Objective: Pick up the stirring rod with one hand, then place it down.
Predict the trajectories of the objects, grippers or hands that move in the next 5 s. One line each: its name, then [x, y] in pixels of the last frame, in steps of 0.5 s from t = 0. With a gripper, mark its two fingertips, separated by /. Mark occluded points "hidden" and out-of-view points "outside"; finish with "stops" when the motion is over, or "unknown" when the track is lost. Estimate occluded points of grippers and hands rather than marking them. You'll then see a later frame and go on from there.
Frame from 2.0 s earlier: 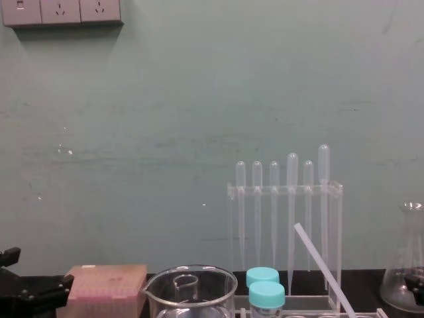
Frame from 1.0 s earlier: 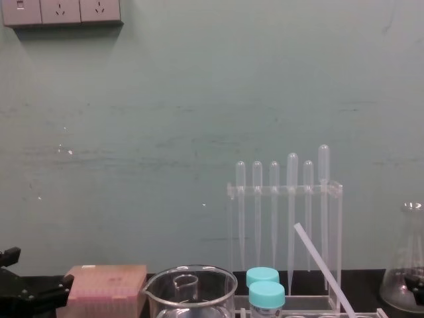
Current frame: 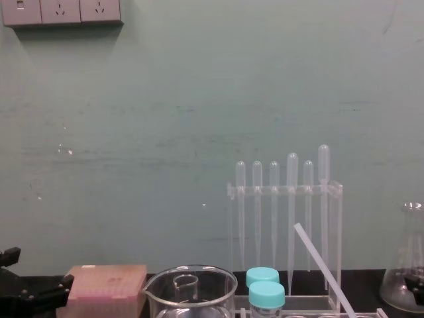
white stirring rod: [343, 299] [343, 299] [343, 299] [343, 299] [343, 299] [343, 299] [343, 298] [343, 298] [341, 269] [338, 233] [336, 197]
right black gripper: [408, 282]/[423, 258] [408, 268]/[423, 244] [391, 250]/[410, 226] [350, 260]/[376, 235] [308, 270]/[342, 244] [291, 276]/[328, 250] [296, 274]/[325, 254] [304, 268]/[319, 258] [308, 234]/[319, 227] [310, 194]/[321, 187] [312, 153]/[322, 148]

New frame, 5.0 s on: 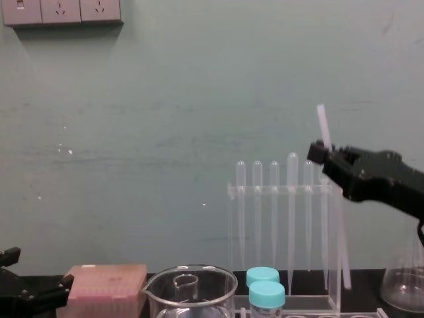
white stirring rod: [336, 197] [348, 195] [355, 201] [354, 200] [354, 200] [354, 199] [354, 199] [354, 199] [355, 200] [356, 200] [354, 220]
right black gripper: [312, 153]/[322, 148] [326, 151]/[335, 144] [333, 157]/[343, 151] [332, 156]/[341, 150] [331, 155]/[341, 149] [331, 155]/[341, 149] [331, 155]/[341, 149] [331, 155]/[341, 149] [332, 155]/[342, 149] [333, 155]/[343, 148] [327, 177]/[336, 170]

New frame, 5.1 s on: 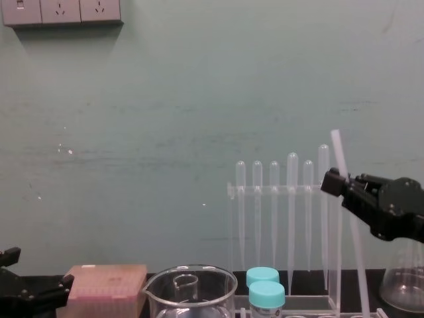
white stirring rod: [353, 225] [346, 254] [346, 270] [346, 286] [344, 295] [343, 298] stops
right black gripper: [325, 182]/[335, 176] [316, 216]/[325, 209] [315, 235]/[323, 228] [314, 254]/[321, 246] [308, 264]/[319, 251] [302, 268]/[320, 246] [298, 240]/[326, 212] [311, 195]/[347, 170] [375, 269]/[415, 247] [375, 278]/[415, 257] [374, 277]/[415, 255]

